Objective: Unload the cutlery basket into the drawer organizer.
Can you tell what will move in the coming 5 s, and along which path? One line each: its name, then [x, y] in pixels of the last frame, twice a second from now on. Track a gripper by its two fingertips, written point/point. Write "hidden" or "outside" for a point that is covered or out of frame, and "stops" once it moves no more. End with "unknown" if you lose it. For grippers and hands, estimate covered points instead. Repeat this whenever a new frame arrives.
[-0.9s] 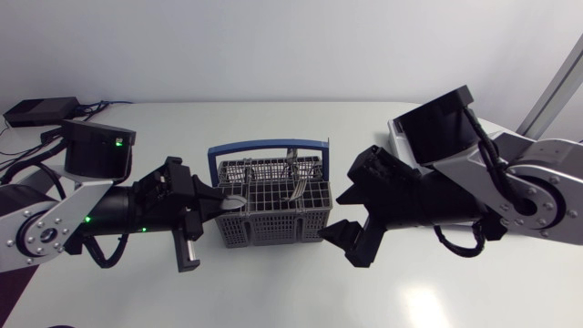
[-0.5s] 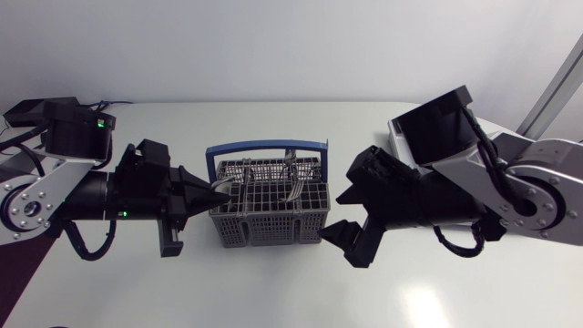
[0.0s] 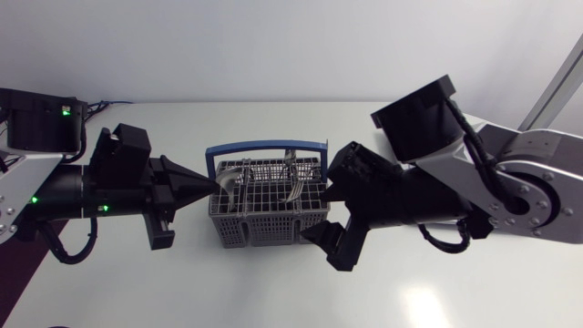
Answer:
grey cutlery basket with blue handle: [269, 198] [269, 198] [269, 198] [269, 198] [270, 198] [271, 199] [271, 200] [270, 200] [265, 198] [259, 194] [251, 190]
metal spoon: [230, 190] [242, 199] [244, 200] [244, 200] [245, 199] [247, 197] [239, 191] [233, 191] [235, 192] [230, 185] [221, 191]
robot's left gripper: [219, 193]/[223, 201] [211, 215]/[222, 241] [229, 209]/[238, 250] [236, 200]/[238, 232] [243, 208]/[243, 228] [245, 215]/[245, 223] [243, 209]/[243, 217] [238, 209]/[240, 218] [237, 206]/[241, 215] [232, 192]/[236, 199] [223, 200]/[228, 207]
robot's right gripper: [299, 239]/[320, 201] [281, 248]/[301, 207] [275, 256]/[295, 213] [275, 260]/[294, 218] [274, 261]/[293, 219] [274, 261]/[293, 219] [274, 261]/[293, 219] [261, 260]/[280, 217] [247, 249]/[268, 207] [244, 239]/[265, 200] [240, 227]/[262, 191]

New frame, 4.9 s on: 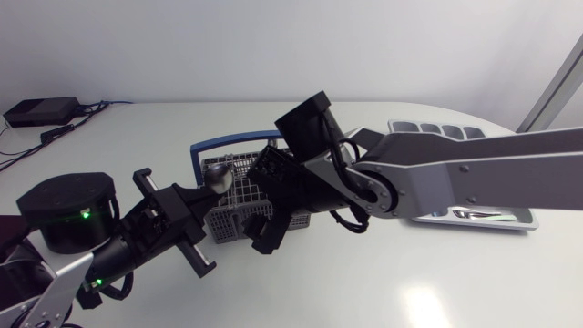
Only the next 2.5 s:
metal spoon: [221, 190] [221, 191] [222, 188] [231, 197] [242, 200] [247, 200]
robot's left gripper: [224, 199]/[229, 206] [223, 200]/[228, 207] [223, 197]/[228, 204] [220, 197]/[236, 222] [200, 209]/[216, 245] [215, 212]/[225, 250]
robot's right gripper: [243, 228]/[265, 192] [239, 225]/[261, 190] [242, 225]/[262, 190] [243, 226]/[264, 191] [251, 223]/[272, 188] [283, 206]/[307, 171]

